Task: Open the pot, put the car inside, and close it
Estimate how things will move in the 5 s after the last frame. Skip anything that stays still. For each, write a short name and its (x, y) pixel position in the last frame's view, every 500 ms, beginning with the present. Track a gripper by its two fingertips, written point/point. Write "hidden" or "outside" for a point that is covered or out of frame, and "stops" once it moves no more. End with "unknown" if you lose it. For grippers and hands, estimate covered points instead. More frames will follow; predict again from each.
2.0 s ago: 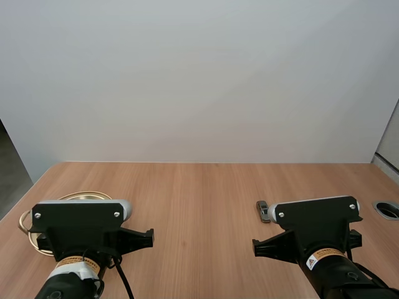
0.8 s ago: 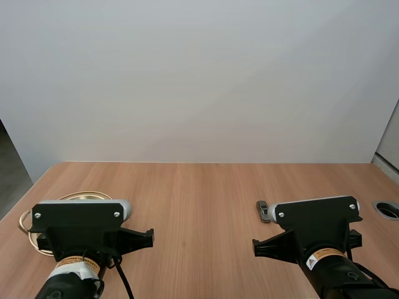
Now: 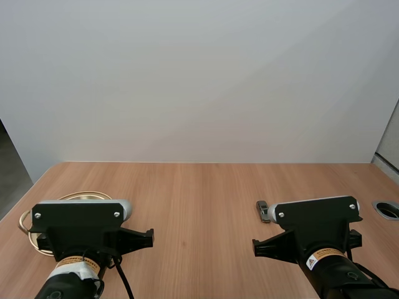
gold pot lid with black knob: (74, 222) (74, 222) (74, 222) (74, 222) (74, 222) (74, 222) (74, 222) (74, 222) (74, 222) (76, 209) (86, 74)
robot's left gripper: (114, 211)/(114, 211) (114, 211)/(114, 211) (109, 184)/(109, 184) (65, 136)/(65, 136) (20, 87)/(20, 87) (60, 154)/(61, 154) (47, 184)/(80, 198) (57, 200)/(89, 210) (65, 210)/(92, 218) (73, 200)/(85, 203) (75, 70)/(91, 73)
robot's right gripper: (291, 224)/(291, 224) (291, 224)/(291, 224) (290, 223)/(290, 223) (309, 162)/(309, 162) (332, 144)/(332, 144) (303, 173)/(303, 173) (296, 186)/(296, 186) (296, 189)/(296, 189) (296, 189)/(296, 189) (301, 191)/(301, 191) (269, 166)/(290, 161)

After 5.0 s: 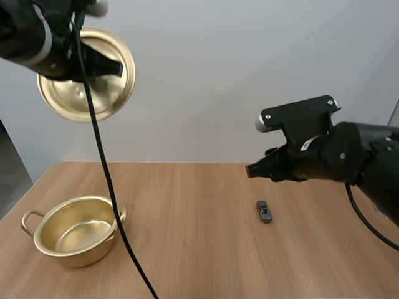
gold pot lid with black knob: (86, 74) (82, 0) (82, 0) (82, 0) (85, 0) (87, 0) hidden hidden hidden (40, 49) (68, 155)
dark gray toy car: (264, 211) (264, 211) (264, 211) (264, 211) (238, 180) (184, 157) (108, 173) (73, 220) (83, 233) stops
robot's left gripper: (75, 70)/(91, 73) outside outside outside outside outside outside outside outside (7, 32)/(33, 37) (62, 159)/(78, 159)
robot's right gripper: (269, 166)/(290, 161) (255, 178)/(282, 172) (256, 205)/(281, 201) (256, 217)/(276, 212) (254, 200)/(266, 196) (174, 156)/(185, 150) (88, 189)/(98, 179) (75, 229)/(82, 217) (74, 230)/(89, 208) (113, 162)/(113, 162) (213, 103)/(213, 103)

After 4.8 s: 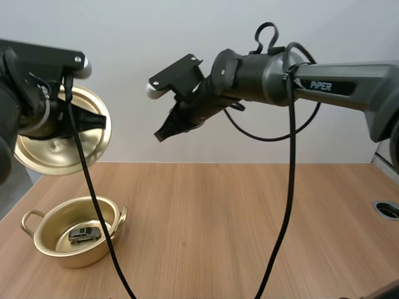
gold pot lid with black knob: (62, 130) (79, 192) (79, 214) (78, 219) (77, 222) stops
robot's left gripper: (39, 103)/(59, 105) (71, 183)/(86, 183) (72, 203)/(86, 203) (75, 213)/(88, 213) (59, 208)/(94, 209) (58, 106)/(99, 101) (88, 62)/(141, 68) (102, 109)/(149, 117) (88, 207)/(128, 206) (75, 217)/(115, 210) (88, 200)/(128, 195)
robot's right gripper: (162, 132)/(162, 132) (243, 91)/(243, 91) (243, 92)/(243, 92) (243, 92)/(243, 92) (243, 92)/(243, 92) (284, 104)/(284, 104) (302, 158)/(302, 158) (280, 171)/(280, 171) (286, 176)/(286, 176) (291, 184)/(291, 184) (298, 181)/(298, 181)

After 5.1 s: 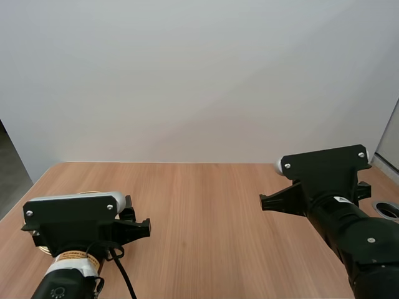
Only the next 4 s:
robot's left gripper: (89, 205)/(129, 202) (96, 210)/(135, 209) (99, 211)/(138, 209) (117, 209)/(119, 209) stops
robot's right gripper: (298, 181)/(298, 181) (303, 179)/(303, 179) (303, 178)/(303, 178) (298, 197)/(298, 197) (272, 208)/(272, 208) (292, 185)/(292, 185) (276, 204)/(276, 204) (283, 222)/(283, 222) (292, 221)/(292, 221)

